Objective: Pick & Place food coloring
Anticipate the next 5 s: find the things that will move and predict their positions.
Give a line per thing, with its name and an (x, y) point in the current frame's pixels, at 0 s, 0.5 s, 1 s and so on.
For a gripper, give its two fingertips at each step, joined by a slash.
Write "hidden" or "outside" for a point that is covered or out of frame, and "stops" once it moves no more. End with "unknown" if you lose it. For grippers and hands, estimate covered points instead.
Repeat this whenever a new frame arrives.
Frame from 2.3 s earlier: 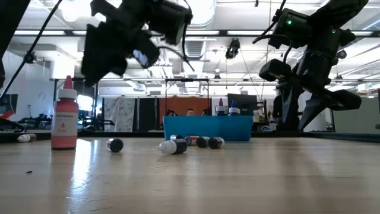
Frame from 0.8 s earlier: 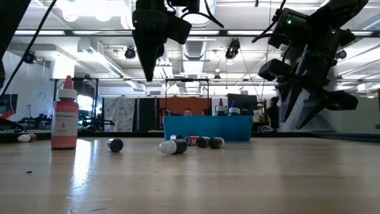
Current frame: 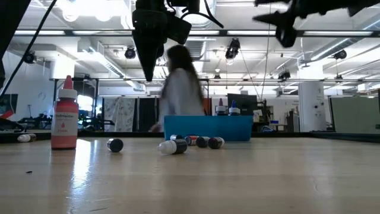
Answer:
robot's left gripper: (149, 81)/(148, 79) (158, 81)/(159, 78) (171, 80)/(176, 76) (180, 78)/(185, 73) (163, 58)/(168, 54) (122, 53)/(128, 43) (101, 63)/(105, 52) (84, 73)/(85, 64) (92, 73)/(91, 67) (95, 74)/(89, 71) (97, 72)/(90, 71)
robot's right gripper: (252, 7)/(251, 20) outside outside/(285, 9) (300, 13)/(295, 25) (299, 29)/(294, 40) (298, 33)/(293, 43) (298, 53)/(293, 61) (298, 58)/(293, 66) stops

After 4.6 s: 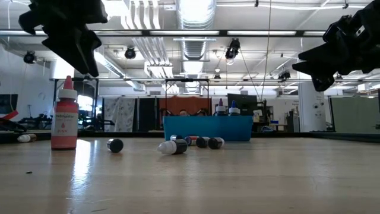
large pink food coloring bottle: (65, 116) (65, 116) (65, 116) (65, 116) (65, 116) (65, 116) (65, 116) (68, 114) (95, 104) (160, 84) (203, 97)
robot's left gripper: (97, 74)/(89, 73) (93, 68)/(84, 64) (59, 65)/(40, 59) (65, 85)/(50, 82) (70, 90)/(56, 88) (79, 89)/(67, 88) (76, 94)/(65, 94) (74, 95)/(66, 96) (101, 83)/(98, 83) (161, 71)/(162, 71) (202, 88)/(204, 89)

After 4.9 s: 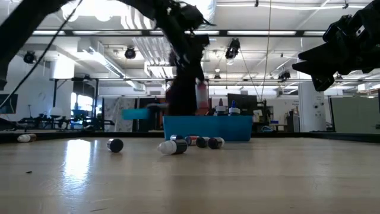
large pink food coloring bottle: (202, 93) (205, 109) (202, 114) stops
small reddish white-capped bottle: (27, 138) (27, 138) (27, 138) (27, 138) (27, 138) (27, 138) (27, 138) (27, 138) (29, 138) (31, 138) (43, 138)
robot's left gripper: (201, 81)/(202, 81) (205, 102)/(207, 102) (204, 107)/(206, 107) (201, 112)/(204, 112) (195, 96)/(198, 96) (130, 90)/(135, 91) (50, 118)/(58, 121) (25, 134)/(35, 138) (34, 133)/(43, 137) (34, 137)/(43, 141) (46, 139)/(49, 140)

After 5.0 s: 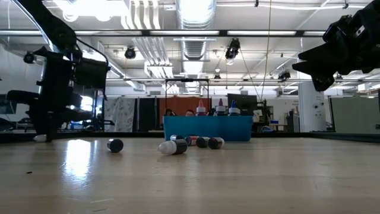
small reddish white-capped bottle: (43, 138) (156, 76) (182, 100) hidden hidden hidden hidden hidden hidden hidden hidden
robot's left gripper: (46, 139)/(49, 140) (158, 79)/(160, 77) (186, 101)/(188, 100) (182, 96)/(187, 93) (169, 63)/(172, 57) (136, 72)/(142, 64) (116, 88)/(124, 78) (116, 88)/(124, 79) (118, 89)/(127, 81) (116, 89)/(125, 82) (104, 102)/(113, 96)
robot's right gripper: (298, 58)/(293, 66) (298, 58)/(293, 66) (298, 58)/(293, 66) (298, 58)/(293, 66) (290, 56)/(288, 63) (306, 12)/(302, 24) (276, 33)/(275, 44) (254, 44)/(256, 58) (268, 96)/(266, 102) (249, 125)/(234, 123) (231, 130)/(213, 124)

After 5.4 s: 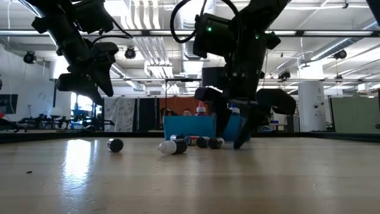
small black white-capped bottle: (217, 143) (217, 143) (217, 143) (219, 143) (220, 143) (220, 143) (220, 143) (220, 143) (220, 139) (218, 120) (216, 100)
robot's right gripper: (236, 149)/(218, 143) (233, 148)/(222, 145) (226, 144)/(219, 142) (222, 143)/(217, 141) (222, 131)/(222, 131) (206, 84)/(207, 84) (212, 85)/(212, 86) (235, 117)/(229, 119) (232, 139)/(227, 137) (231, 148)/(228, 147) (229, 145)/(228, 145)

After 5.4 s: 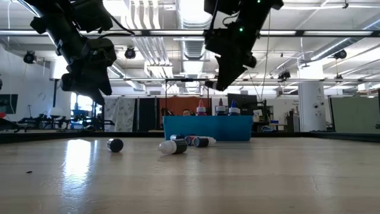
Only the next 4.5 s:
small dark blue bottle: (115, 145) (115, 145) (115, 145) (115, 145) (115, 145) (116, 145) (119, 145) (135, 136) (158, 121) (182, 107)
robot's left gripper: (104, 102)/(110, 96) (104, 102)/(111, 95) (104, 102)/(110, 95) (110, 96)/(97, 93) (115, 121)/(92, 121) (124, 147)/(104, 151) (120, 151)/(108, 153) (119, 148)/(116, 149) (174, 94)/(173, 94) (190, 103)/(192, 103)
robot's right gripper: (220, 92)/(221, 92) (210, 91)/(212, 92) (203, 84)/(211, 89) (213, 73)/(217, 80) (222, 66)/(230, 75) (227, 66)/(234, 75) (229, 70)/(236, 77) (228, 65)/(235, 69) (252, 37)/(259, 39) (261, 40)/(268, 42)

